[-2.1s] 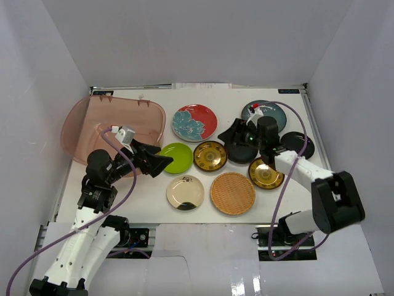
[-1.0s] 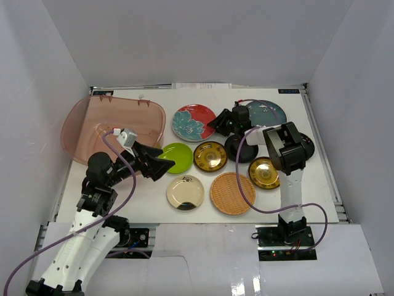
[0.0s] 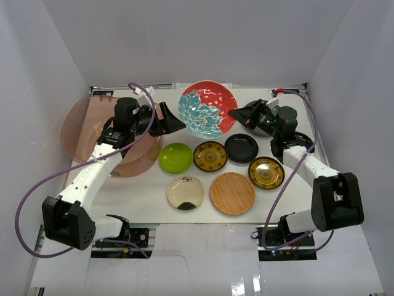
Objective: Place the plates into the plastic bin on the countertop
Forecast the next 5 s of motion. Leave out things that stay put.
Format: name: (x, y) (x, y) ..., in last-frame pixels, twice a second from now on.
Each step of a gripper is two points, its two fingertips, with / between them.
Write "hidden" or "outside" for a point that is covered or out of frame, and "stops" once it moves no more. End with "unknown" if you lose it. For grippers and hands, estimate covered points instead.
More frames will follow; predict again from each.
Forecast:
red and teal floral plate: (207, 109) (206, 127) (203, 130) (135, 101) (124, 125) (125, 137) (126, 142) stops
dark teal plate: (263, 118) (263, 118) (263, 118) (263, 118) (263, 118) (263, 118) (263, 118) (262, 116) (259, 110) (239, 112) (219, 121)
robot's left gripper: (172, 127)/(185, 125) (182, 126)/(185, 125) (185, 127)/(185, 127) (119, 108)/(120, 107) (111, 132)/(111, 131) (107, 143)/(117, 128) (95, 134)/(106, 118) (136, 119)/(150, 113) (157, 119)/(168, 119) (189, 112)/(201, 113) (193, 120)/(202, 119)
robot's right gripper: (230, 111)/(230, 111) (227, 127)/(227, 127) (224, 128)/(225, 130) (227, 134)/(233, 134) (229, 142)/(237, 143) (240, 138)/(250, 141) (271, 128)/(277, 135) (265, 130)/(270, 138) (264, 127)/(264, 127) (257, 117)/(257, 117) (234, 136)/(234, 136)

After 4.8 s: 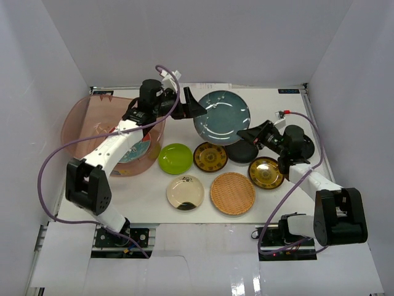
dark teal plate: (222, 118) (217, 125) (164, 122) (121, 123) (125, 135) (123, 138) (124, 140) stops
woven wicker plate: (233, 194) (233, 194) (233, 194) (233, 194) (233, 194) (233, 194) (233, 194) (233, 194) (233, 188) (221, 164) (161, 134)
robot's left gripper: (194, 112)/(206, 111) (198, 120)/(200, 120) (169, 109)/(170, 109) (107, 130)/(108, 129) (110, 140)/(111, 137) (101, 138)/(111, 122) (101, 132)/(114, 118) (146, 120)/(158, 115) (172, 145)/(182, 148) (161, 128)/(171, 140) (132, 125)/(146, 140)
robot's right gripper: (239, 131)/(239, 131) (234, 139)/(234, 139) (231, 137)/(234, 140) (230, 148)/(235, 149) (218, 163)/(226, 162) (206, 180)/(215, 177) (231, 172)/(241, 171) (244, 194)/(258, 199) (244, 192)/(244, 192) (245, 159)/(245, 159) (179, 115)/(179, 115)

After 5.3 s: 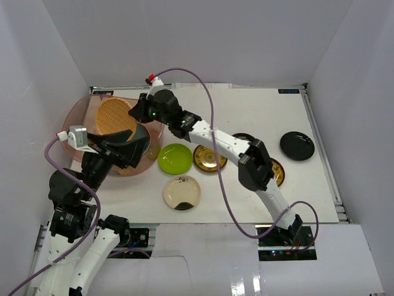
woven wicker plate: (116, 118) (128, 136) (125, 141) (124, 142) (124, 142) (124, 142) (124, 142) hidden (124, 142) stops
cream plate with dark patch: (182, 192) (182, 192) (182, 192) (182, 192) (182, 192) (181, 191) (176, 175) (157, 121) (121, 121) (126, 138) (124, 140)
yellow patterned plate: (210, 157) (210, 157) (210, 157) (210, 157) (210, 157) (210, 157) (210, 156) (209, 153) (207, 150) (184, 138) (143, 126)
robot's left gripper: (131, 129)/(147, 134) (131, 133)/(146, 136) (152, 154)/(164, 153) (166, 189)/(177, 186) (157, 195)/(170, 191) (165, 190)/(167, 190) (166, 173)/(167, 173) (138, 124)/(140, 123) (106, 126)/(107, 126) (105, 146)/(118, 132) (104, 124)/(118, 111)
robot's right gripper: (131, 111)/(131, 111) (129, 130)/(139, 128) (175, 122)/(178, 121) (235, 177)/(240, 177) (235, 173)/(243, 173) (224, 164)/(232, 166) (222, 162)/(223, 163) (224, 158)/(224, 158) (225, 155)/(225, 155) (204, 137)/(204, 137) (157, 120)/(157, 120)

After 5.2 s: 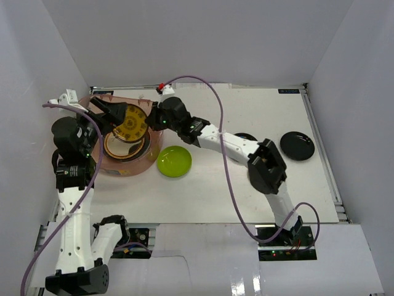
yellow patterned plate: (130, 123) (126, 136) stops
lime green plate: (174, 161) (176, 162) (177, 162) (177, 162) (178, 161) (180, 160) (180, 160) (182, 158) (183, 158) (183, 158) (188, 158)
black plate: (243, 147) (243, 147) (243, 147) (243, 147) (242, 147) (241, 142) (241, 141) (236, 141) (232, 141) (228, 148) (226, 152)
robot's left gripper: (110, 112)/(126, 103) (139, 124)/(152, 124) (170, 161)/(182, 159) (163, 181)/(177, 174) (160, 174)/(171, 167) (165, 167)/(165, 166) (159, 172)/(170, 166) (164, 164)/(167, 162) (164, 174)/(176, 168) (166, 179)/(178, 171) (174, 173)/(182, 167)
robot's right gripper: (146, 121)/(146, 121) (131, 132)/(141, 129) (218, 121)/(219, 121) (262, 148)/(269, 151) (255, 147)/(261, 150) (256, 143)/(256, 143) (257, 139)/(257, 139) (251, 141)/(251, 141) (249, 139)/(249, 139) (244, 144)/(244, 144) (240, 151)/(240, 151)

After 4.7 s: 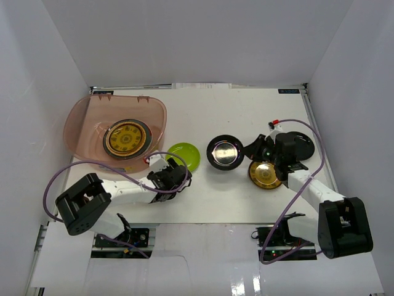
lime green plate: (183, 158) (191, 158) (195, 155) (177, 121) (122, 125) (125, 135) stops
black plate: (225, 152) (226, 152) (231, 151) (230, 149) (203, 152) (162, 128) (132, 123) (125, 140) stops
robot's left gripper: (168, 178)/(180, 170) (177, 171)/(180, 168) (182, 167)/(182, 167) (152, 117)/(152, 117) (107, 134)/(107, 134) (107, 145)/(118, 130) (112, 116)/(125, 107) (132, 121)/(145, 116) (209, 159)/(225, 161) (232, 167)/(247, 168) (248, 162)/(256, 162)
robot's right gripper: (242, 149)/(242, 149) (241, 150)/(241, 150) (249, 149)/(249, 149) (252, 146)/(252, 146) (221, 146)/(221, 146) (177, 120)/(177, 120) (144, 116)/(144, 116) (140, 124)/(149, 122) (274, 129)/(274, 129) (306, 156)/(312, 167) (301, 155)/(305, 166)

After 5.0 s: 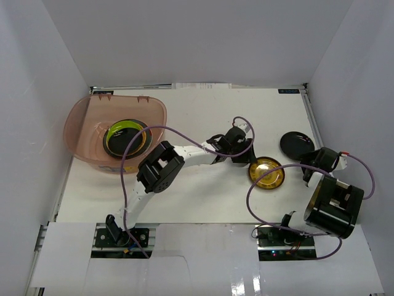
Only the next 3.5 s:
yellow patterned plate: (267, 173) (261, 173) (176, 112) (126, 137) (124, 141) (124, 141) (129, 141) (130, 140)
black plate: (297, 146) (294, 143) (262, 134) (205, 129) (155, 122) (129, 125) (129, 134) (129, 137)
robot's left gripper: (248, 162)/(256, 162) (246, 164)/(246, 164) (162, 104)/(162, 104) (109, 143)/(109, 143) (103, 146)/(115, 131) (110, 104)/(123, 97) (141, 121)/(152, 120) (137, 113)/(149, 121)
robot's right gripper: (301, 155)/(305, 166) (300, 156)/(300, 156) (280, 144)/(280, 144) (220, 130)/(220, 130) (171, 118)/(171, 118) (143, 121)/(143, 121) (134, 129)/(147, 126) (201, 134)/(219, 127)

